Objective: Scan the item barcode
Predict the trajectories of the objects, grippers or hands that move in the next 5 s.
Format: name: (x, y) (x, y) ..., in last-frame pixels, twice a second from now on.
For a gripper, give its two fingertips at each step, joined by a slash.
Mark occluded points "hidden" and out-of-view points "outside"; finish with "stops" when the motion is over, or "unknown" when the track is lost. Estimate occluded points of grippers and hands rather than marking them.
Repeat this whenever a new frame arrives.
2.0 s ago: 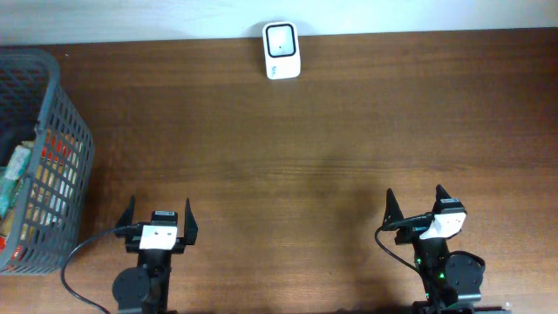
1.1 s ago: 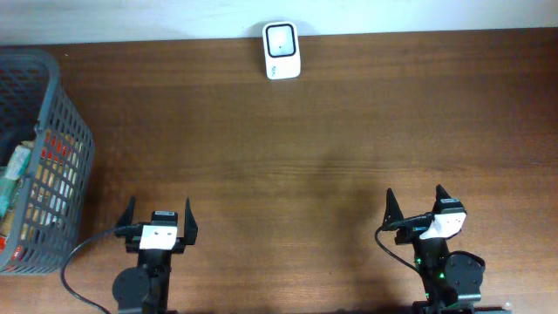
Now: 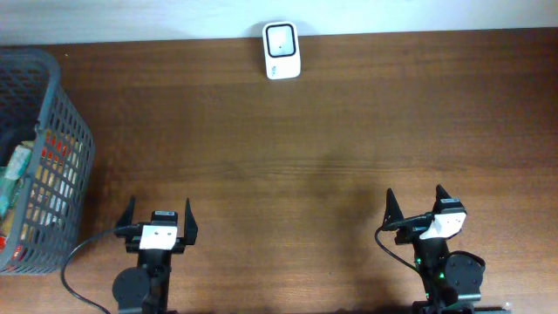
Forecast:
robot's left gripper: (135, 196)/(185, 200) (135, 196)/(185, 200) (135, 196)/(185, 200) (135, 196)/(185, 200) (135, 196)/(185, 200) (135, 196)/(185, 200) (134, 194)/(184, 198) (137, 171)/(189, 182) (129, 72)/(181, 89) outside outside/(22, 135)

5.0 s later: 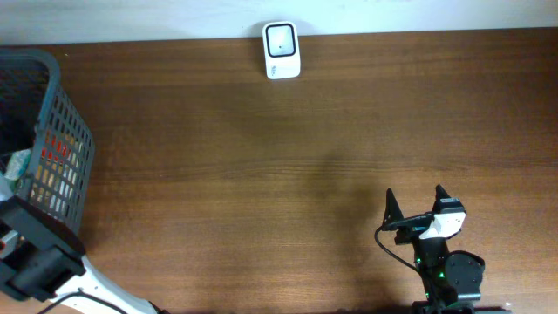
small teal tissue pack: (17, 162) (16, 163) hidden (304, 152) (313, 150) (318, 149) stops
robot's left gripper: outside/(25, 136) (22, 151)/(23, 151) (23, 59)/(24, 58) (284, 120)/(285, 120) (308, 125)/(342, 147) (9, 57)/(70, 43) outside/(19, 146) (12, 191)/(59, 184) (30, 183)/(55, 182) (29, 178)/(46, 177) (31, 178)/(55, 173)

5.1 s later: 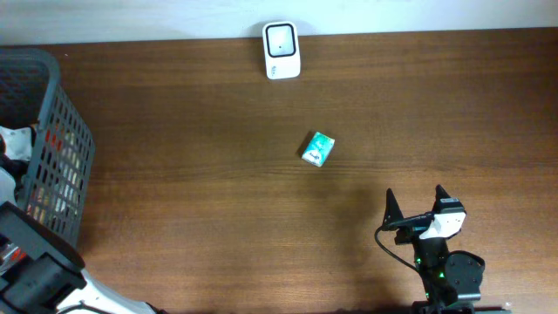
orange spaghetti packet: (32, 191) (15, 191) (24, 190) (137, 183) (250, 176) (280, 172) stops
white printed pouch: (51, 178) (51, 178) (51, 178) (52, 177) (54, 176) (54, 176) (54, 176) (54, 176) (54, 176) (37, 164) (54, 74)
robot's left gripper: (34, 174)/(59, 169) (33, 176)/(41, 173) outside (175, 90)/(184, 90) (273, 152)/(280, 153) (224, 57)/(270, 60) outside outside/(22, 138) (30, 200)/(60, 175) (31, 170)/(31, 170) (47, 84)/(47, 84)

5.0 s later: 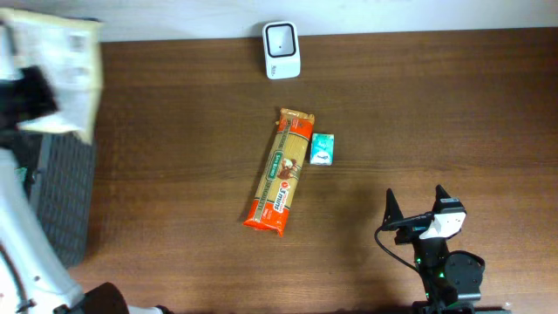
white printed pouch: (54, 74) (228, 143) (247, 161) stops
white tube with gold cap: hidden (4, 231) (4, 231) hidden hidden hidden hidden hidden hidden hidden (31, 183)
teal wipes packet: (10, 193) (10, 193) (10, 193) (10, 193) (10, 193) (10, 193) (10, 193) (10, 181) (10, 125) (59, 154) (64, 153)
robot's left gripper: (47, 84)/(47, 84) (220, 147)/(220, 147) (224, 162)/(260, 155) (37, 93)/(90, 70) outside/(4, 138) outside/(21, 175) outside/(16, 198) outside outside (25, 200)/(51, 188) (9, 185)/(31, 172)

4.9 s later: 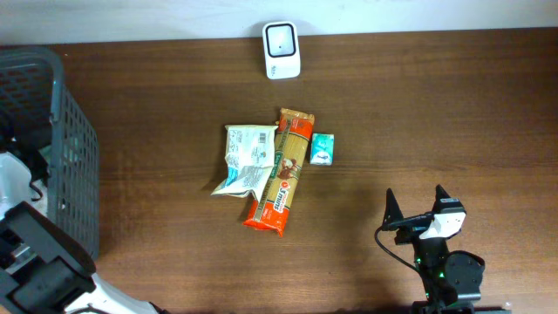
white tube with gold cap: (31, 185) (31, 176) (29, 181) (27, 182) (21, 186) (19, 174) (62, 119) (191, 127) (214, 144) stops
robot's left gripper: (9, 184)/(32, 172) (24, 193)/(48, 176) (27, 184)/(53, 166) (12, 201)/(40, 184) (16, 208)/(28, 200) outside (53, 82)/(54, 82) (197, 141)/(197, 141) (188, 113)/(229, 109) outside/(24, 72) outside/(23, 128)

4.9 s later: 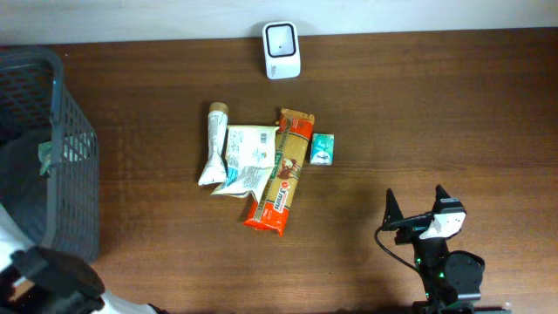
teal wipes packet: (64, 153) (64, 153) (64, 153) (64, 153) (47, 80) (133, 74) (265, 114) (308, 157) (329, 188) (323, 201) (323, 201)
robot's left gripper: outside/(7, 121) (28, 158)/(66, 143) (46, 155)/(76, 146) (55, 160)/(56, 159) outside (131, 76)/(131, 76) (260, 122)/(260, 122) (316, 180)/(316, 180) (314, 188)/(314, 188) (296, 171)/(323, 186) (163, 109)/(202, 108)

